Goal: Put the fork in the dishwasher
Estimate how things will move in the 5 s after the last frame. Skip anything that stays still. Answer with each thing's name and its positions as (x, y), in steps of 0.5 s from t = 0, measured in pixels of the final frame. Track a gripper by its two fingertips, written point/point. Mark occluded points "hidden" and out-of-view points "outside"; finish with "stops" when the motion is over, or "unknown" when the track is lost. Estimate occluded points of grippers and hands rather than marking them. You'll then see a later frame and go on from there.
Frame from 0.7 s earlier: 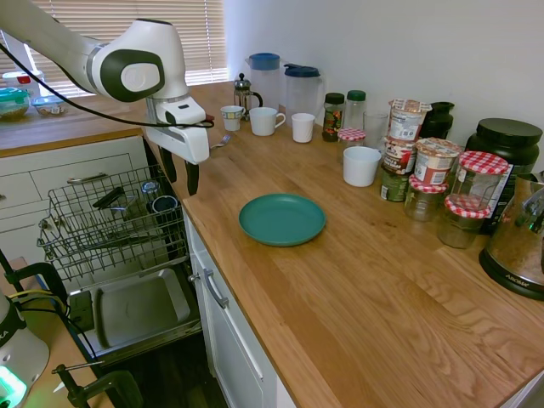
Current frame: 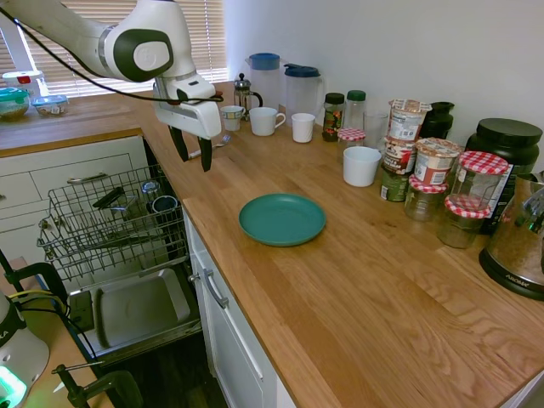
metal fork: (209, 149) (209, 149) (209, 149) (209, 149) (209, 149) (209, 149) (210, 149) (213, 147) (212, 142) (185, 144) (152, 156)
gripper: (206, 174)/(186, 164) (222, 141)/(202, 135) (222, 145)/(203, 139) (221, 148)/(202, 142) (219, 152)/(201, 147) (219, 152)/(202, 148) (215, 152)/(205, 149) (212, 150)/(210, 150) (215, 141)/(214, 140) (182, 144)/(182, 143) (160, 149)/(159, 148)

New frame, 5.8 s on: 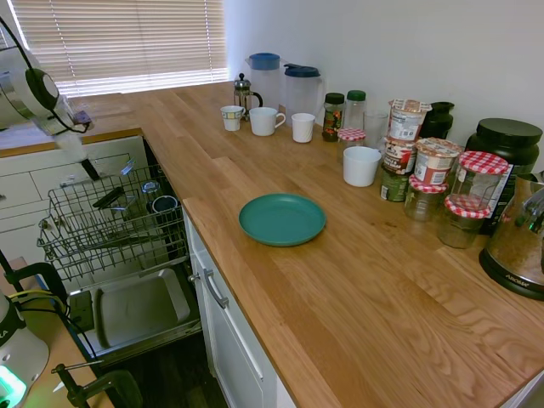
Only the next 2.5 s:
metal fork: (98, 177) (108, 199) (112, 214) (112, 223) (111, 230) (110, 234)
gripper: (96, 173)/(96, 172) (100, 200)/(100, 199) (107, 212)/(107, 212) (112, 224)/(112, 223) (110, 232)/(110, 231) (113, 231)/(112, 228)

